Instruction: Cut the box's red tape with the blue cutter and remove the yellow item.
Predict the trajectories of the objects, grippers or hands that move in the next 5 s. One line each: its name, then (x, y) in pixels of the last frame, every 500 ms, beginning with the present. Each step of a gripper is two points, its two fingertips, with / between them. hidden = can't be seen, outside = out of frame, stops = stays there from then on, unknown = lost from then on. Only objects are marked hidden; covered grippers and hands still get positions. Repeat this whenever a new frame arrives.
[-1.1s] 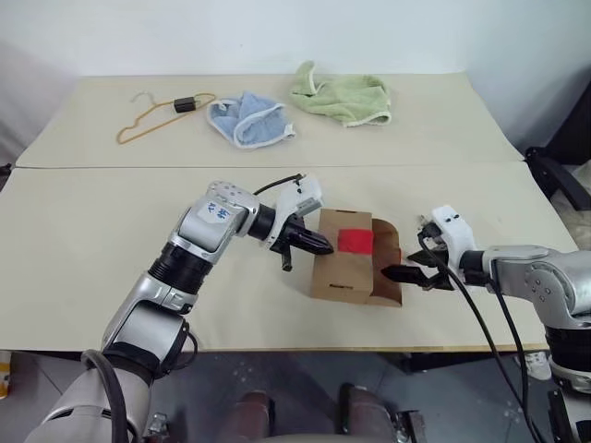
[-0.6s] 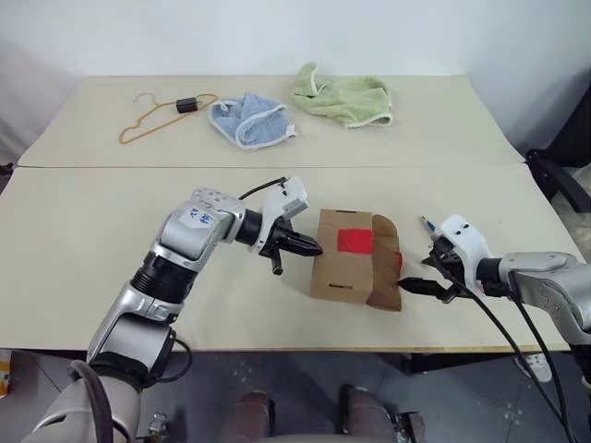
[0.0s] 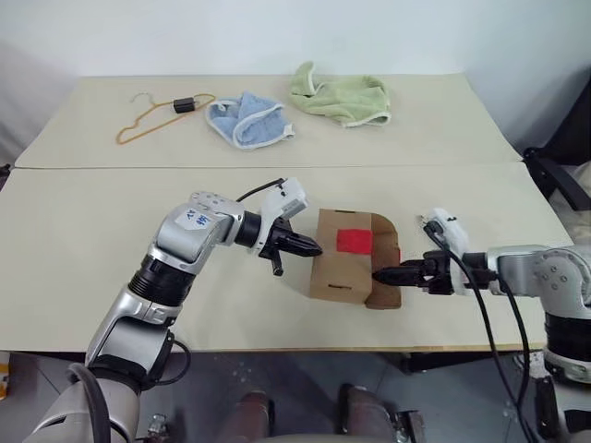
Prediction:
cardboard box with red tape: (355, 258) (350, 255) (353, 248) (365, 234) (377, 225) (370, 227) (360, 231) (359, 236) (361, 242) stops
yellow soft item: hidden hidden hidden hidden (376, 229) (366, 228) (356, 235) (342, 243) (330, 251) stops
left gripper: (322, 253)/(320, 248) (317, 257)/(316, 253) (318, 257)/(317, 253) (325, 255)/(324, 251) (333, 253)/(331, 249) (326, 205)/(324, 200) (339, 216)/(337, 211) (318, 235)/(316, 231) (296, 250)/(294, 246) (301, 257)/(299, 253) (304, 255)/(302, 251)
right gripper: (372, 276)/(379, 271) (365, 261)/(367, 258) (373, 256)/(375, 253) (388, 236)/(390, 233) (401, 222)/(404, 220) (396, 217)/(399, 215) (388, 220)/(391, 216) (398, 229)/(401, 226) (410, 239)/(413, 237) (403, 246)/(406, 243) (388, 244)/(392, 240)

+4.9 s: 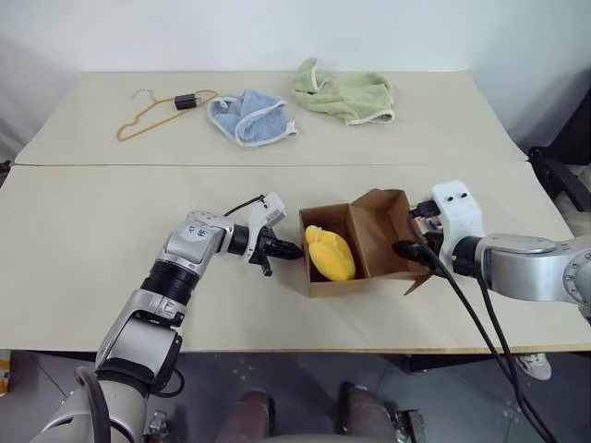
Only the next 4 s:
cardboard box with red tape: (364, 246) (365, 242) (370, 241) (374, 240) (376, 241) stops
yellow soft item: (330, 254) (330, 254) (331, 254) (333, 252) (338, 245) (342, 239) (322, 214) (267, 219) (211, 224)
left gripper: (304, 255)/(302, 251) (318, 248)/(321, 233) (336, 240)/(344, 210) (350, 248)/(362, 208) (352, 243)/(360, 216) (354, 238)/(357, 224) (340, 206)/(334, 188) (293, 204)/(281, 177) (246, 202)/(227, 166)
right gripper: (392, 247)/(394, 245) (405, 248)/(420, 234) (427, 253)/(454, 225) (440, 262)/(476, 225) (441, 269)/(478, 231) (442, 275)/(480, 237) (440, 263)/(473, 223) (432, 253)/(458, 211) (425, 242)/(443, 200)

